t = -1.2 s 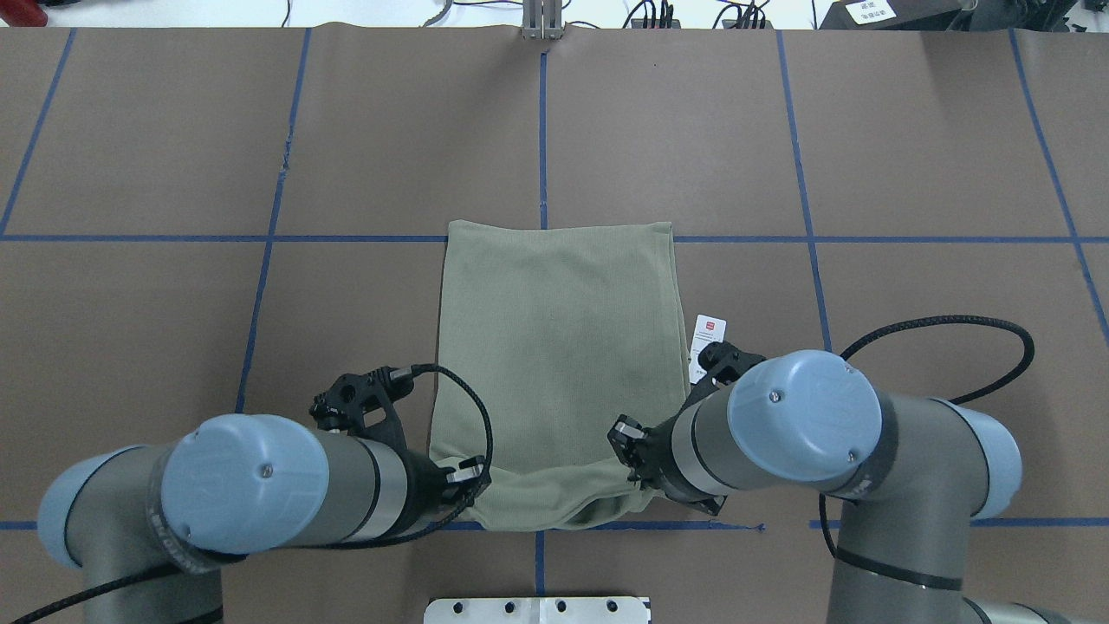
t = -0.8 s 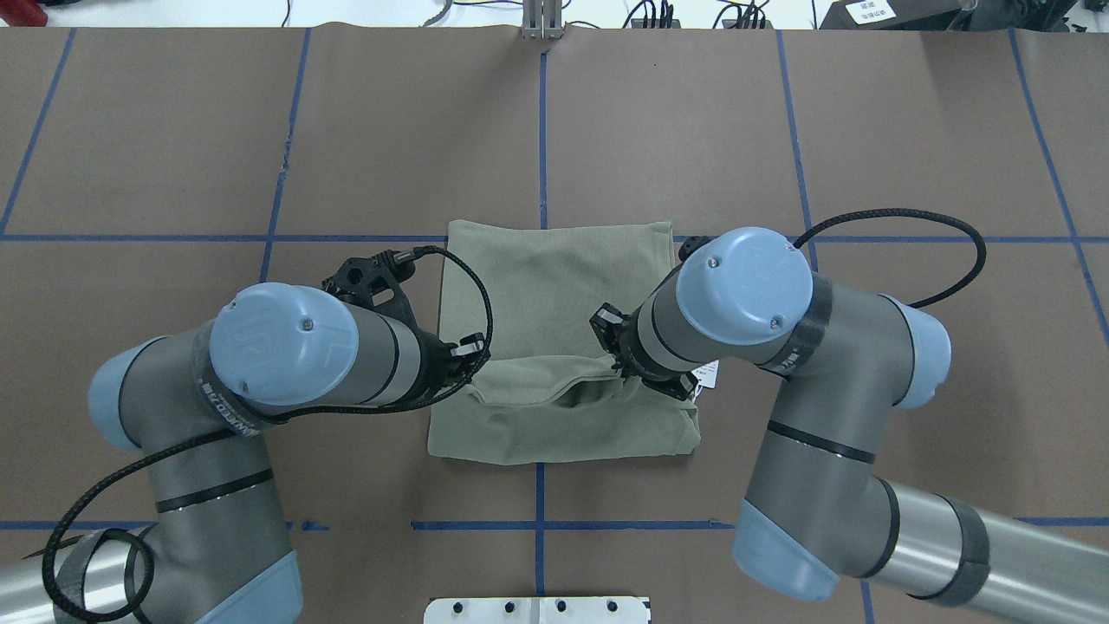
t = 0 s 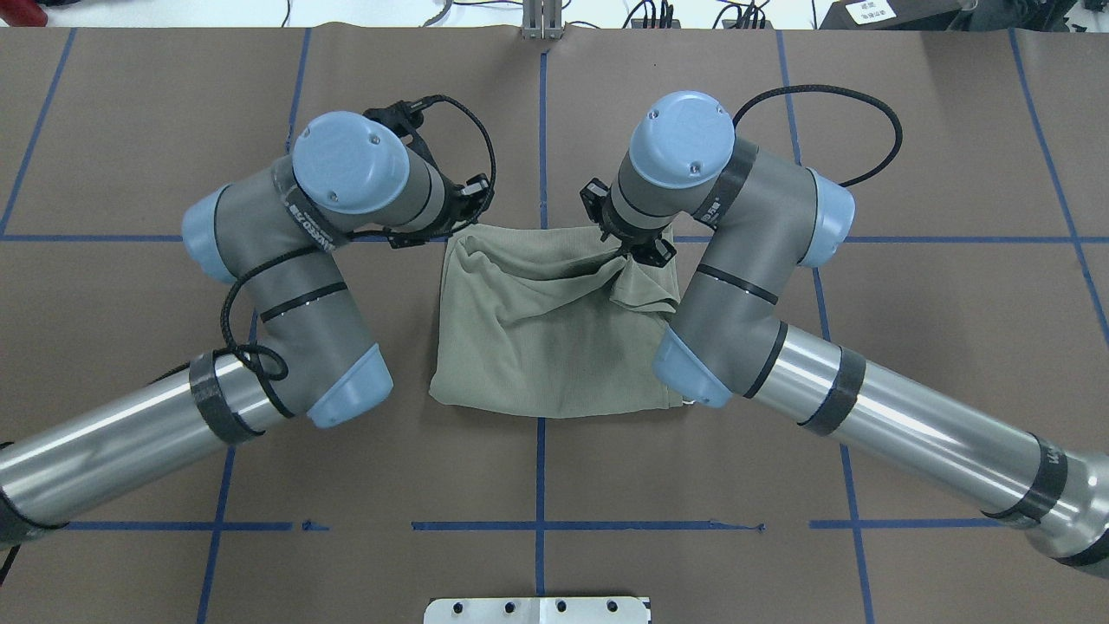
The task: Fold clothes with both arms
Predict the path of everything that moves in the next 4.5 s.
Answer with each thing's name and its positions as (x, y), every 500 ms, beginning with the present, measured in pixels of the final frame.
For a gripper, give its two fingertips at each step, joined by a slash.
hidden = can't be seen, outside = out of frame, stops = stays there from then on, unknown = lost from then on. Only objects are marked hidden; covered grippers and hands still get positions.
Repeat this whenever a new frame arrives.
robot's left gripper: (449, 226)/(466, 217) (358, 162)/(418, 140) (223, 132)/(290, 124) outside/(38, 130) outside outside outside outside outside outside
robot's right gripper: (610, 242)/(618, 250) (625, 183)/(673, 219) (747, 149)/(806, 174) (954, 167)/(1020, 170) outside outside outside outside outside outside

